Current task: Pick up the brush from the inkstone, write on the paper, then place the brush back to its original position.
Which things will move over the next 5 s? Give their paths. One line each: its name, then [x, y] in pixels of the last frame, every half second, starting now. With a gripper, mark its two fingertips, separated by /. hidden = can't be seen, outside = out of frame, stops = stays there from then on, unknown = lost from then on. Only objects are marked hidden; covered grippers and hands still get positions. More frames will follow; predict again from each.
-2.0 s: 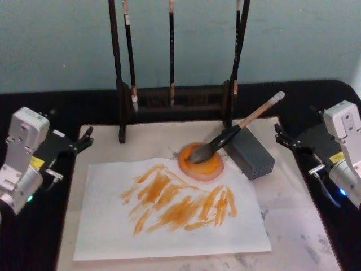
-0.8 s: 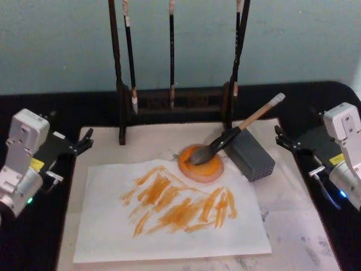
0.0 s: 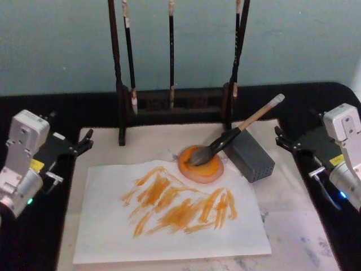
robot's right gripper: [276, 126]/[309, 107] [276, 126]/[309, 107] [276, 126]/[309, 107] [275, 125]/[307, 109] [269, 120]/[297, 116] [266, 112]/[285, 122] [260, 105]/[275, 121] [253, 96]/[267, 113] [248, 93]/[262, 109] stops

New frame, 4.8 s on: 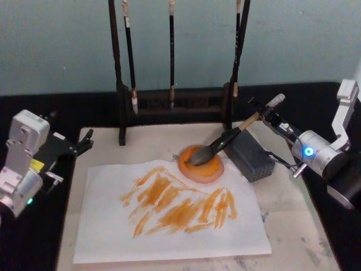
large calligraphy brush with tan handle: [233, 132] [233, 132] [233, 132] [233, 132] [233, 132] [233, 132] [234, 123] [233, 108] [231, 104] [231, 110] [238, 124]
robot's right gripper: [247, 95]/[261, 110] [250, 97]/[264, 112] [250, 98]/[264, 113] [252, 100]/[262, 110] [256, 103]/[260, 107] [257, 104]/[259, 107] [257, 95]/[259, 97] [253, 75]/[256, 77] [244, 69]/[248, 68] [235, 82]/[240, 78] [241, 99]/[245, 94]

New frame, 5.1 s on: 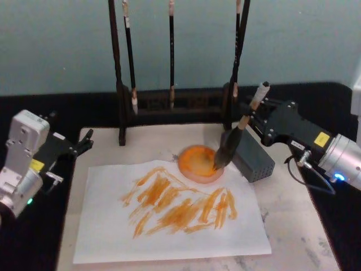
large calligraphy brush with tan handle: [240, 126] [249, 140] [252, 146] [251, 152] [248, 157] [248, 163] [248, 171] [250, 179] [252, 180] [254, 154] [253, 127]
robot's right gripper: [243, 101]/[247, 96] [249, 116]/[253, 110] [252, 126]/[256, 120] [248, 131]/[253, 124] [244, 139]/[248, 132] [242, 148]/[245, 141] [241, 158]/[245, 150] [244, 168]/[247, 160] [247, 174]/[250, 165] [253, 140]/[257, 132] [255, 102]/[259, 97]

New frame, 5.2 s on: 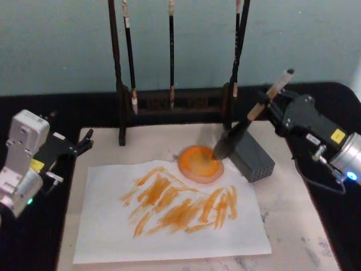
large calligraphy brush with tan handle: [252, 116] [250, 108] [244, 111] [239, 116] [237, 120] [235, 124] [236, 123] [235, 122] [235, 122] [235, 124] [233, 126]
robot's right gripper: [259, 88]/[264, 84] [267, 73]/[270, 72] [263, 77]/[266, 78] [260, 83]/[262, 85] [255, 90]/[258, 91] [255, 93]/[258, 95] [257, 93]/[259, 95] [255, 93]/[257, 95] [255, 94]/[257, 96] [255, 94]/[257, 96] [252, 92]/[258, 97]

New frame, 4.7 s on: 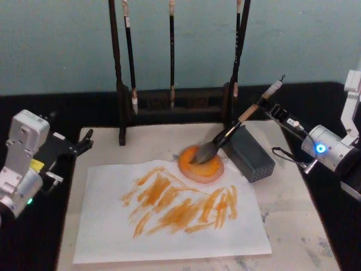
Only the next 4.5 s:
robot's right gripper: [254, 94]/[257, 96] [251, 90]/[259, 98] [249, 89]/[261, 100] [249, 89]/[261, 100] [258, 97]/[270, 107] [264, 104]/[284, 105] [251, 118]/[282, 103] [249, 123]/[281, 107] stops

